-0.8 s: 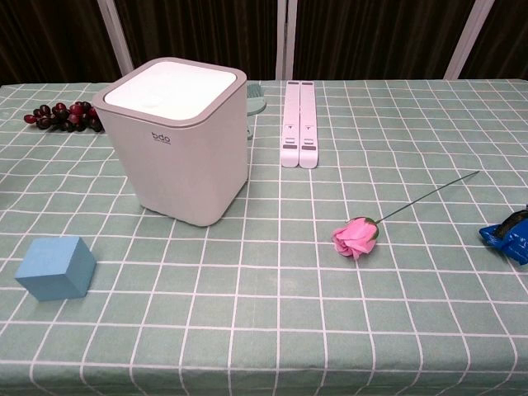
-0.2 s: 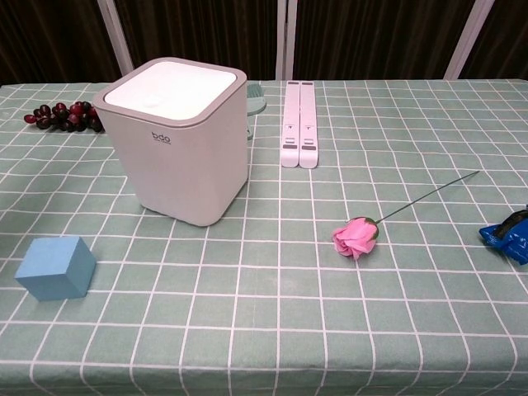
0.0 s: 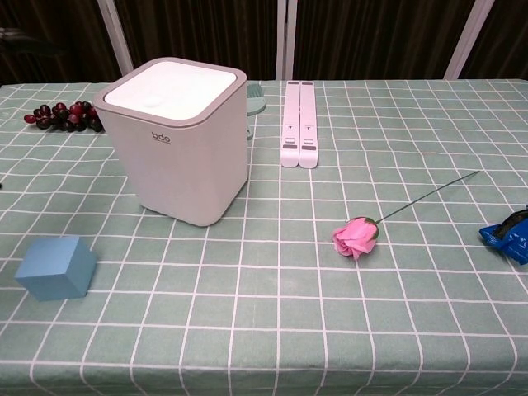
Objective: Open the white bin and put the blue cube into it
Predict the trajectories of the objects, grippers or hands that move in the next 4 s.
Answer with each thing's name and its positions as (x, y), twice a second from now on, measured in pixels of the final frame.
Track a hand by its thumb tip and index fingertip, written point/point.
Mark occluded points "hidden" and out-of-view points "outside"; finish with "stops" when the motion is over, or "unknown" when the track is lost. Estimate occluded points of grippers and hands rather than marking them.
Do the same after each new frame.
blue cube: (55, 268) (55, 268) (55, 268) (55, 268) (55, 268) (55, 268) (54, 268) (22, 169) (58, 57)
white bin lid: (171, 90) (170, 91) (180, 71) (196, 42) stops
black five-fingered robot hand: (1, 186)/(61, 52) (54, 202)/(119, 79) (52, 184)/(92, 64) (1, 194)/(0, 75) (3, 302)/(21, 206) (44, 299)/(24, 247) (55, 293)/(7, 252) outside (110, 47)/(54, 4)

